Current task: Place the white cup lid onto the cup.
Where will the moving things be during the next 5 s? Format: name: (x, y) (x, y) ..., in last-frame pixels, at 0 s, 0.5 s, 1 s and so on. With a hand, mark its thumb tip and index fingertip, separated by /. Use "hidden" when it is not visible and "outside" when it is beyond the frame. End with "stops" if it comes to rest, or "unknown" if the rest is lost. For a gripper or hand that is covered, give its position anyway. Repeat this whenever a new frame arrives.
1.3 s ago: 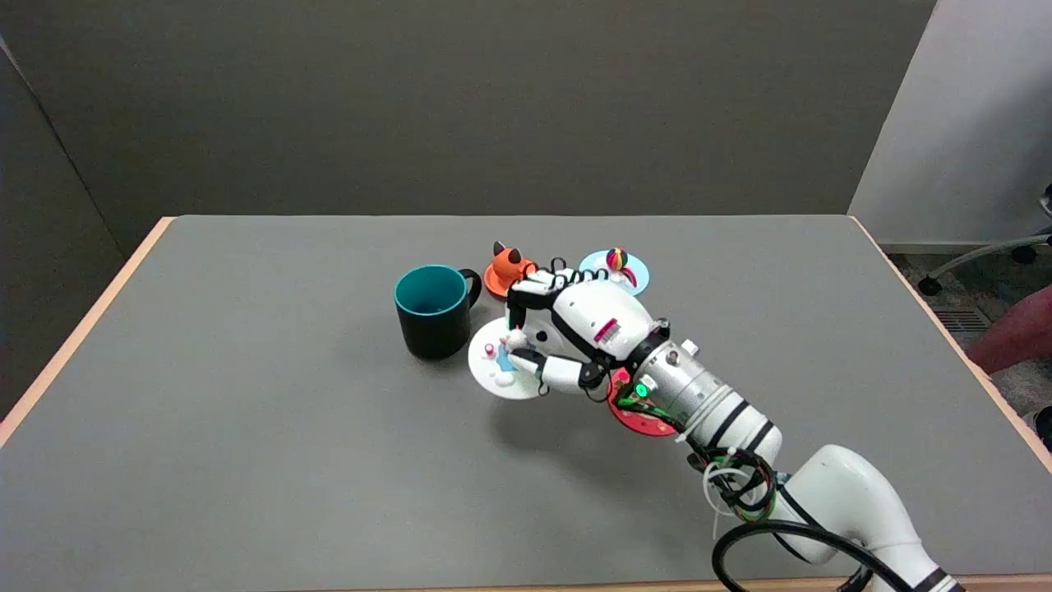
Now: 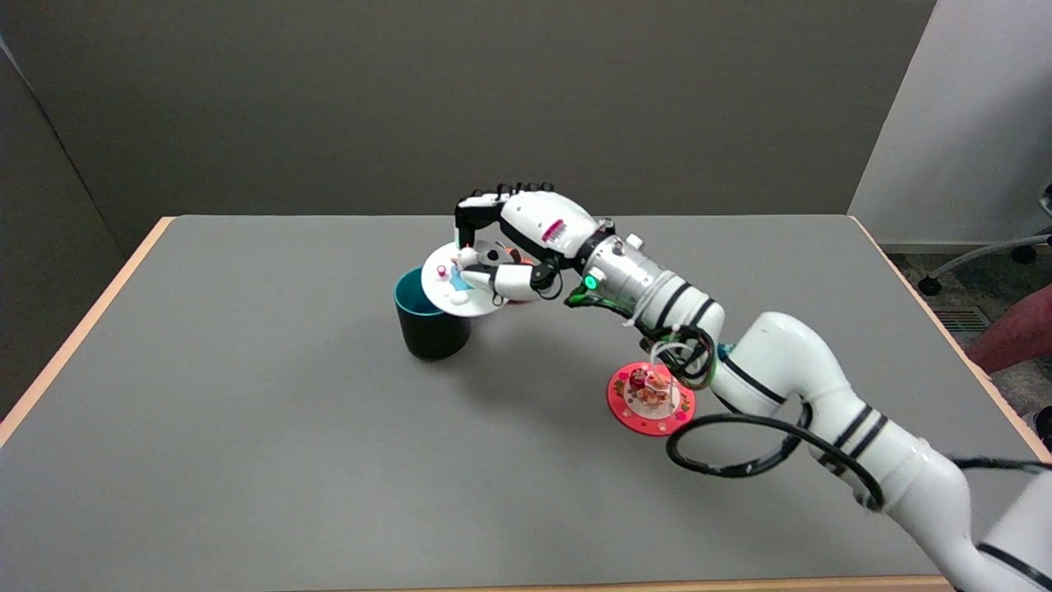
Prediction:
white cup lid: (464, 278) (452, 272) (440, 267) (431, 270) (424, 280) (426, 281) (428, 283) (430, 285) (433, 286) stops
white robot hand: (462, 273)/(465, 252) (450, 267)/(451, 246) (437, 261)/(438, 241) (428, 264)/(427, 245) (421, 273)/(419, 255) (422, 275)/(420, 257) (423, 276)/(422, 258) (425, 278)/(423, 260) (429, 278)/(429, 260) (435, 277)/(431, 259) (436, 276)/(421, 258)

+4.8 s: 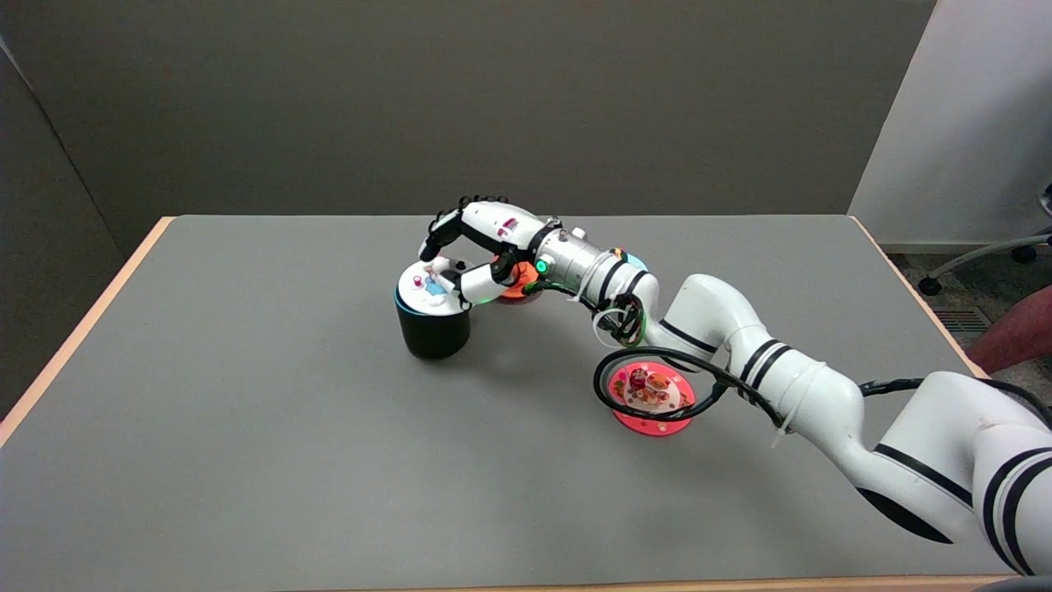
white robot hand: (437, 276)/(422, 258) (434, 275)/(418, 257) (426, 270)/(408, 248) (434, 274)/(419, 249) (443, 279)/(431, 254) (443, 280)/(436, 257) (438, 280)/(443, 262) (433, 274)/(439, 262) (432, 265)/(434, 258) (432, 257)/(434, 248) (449, 248)/(437, 222)

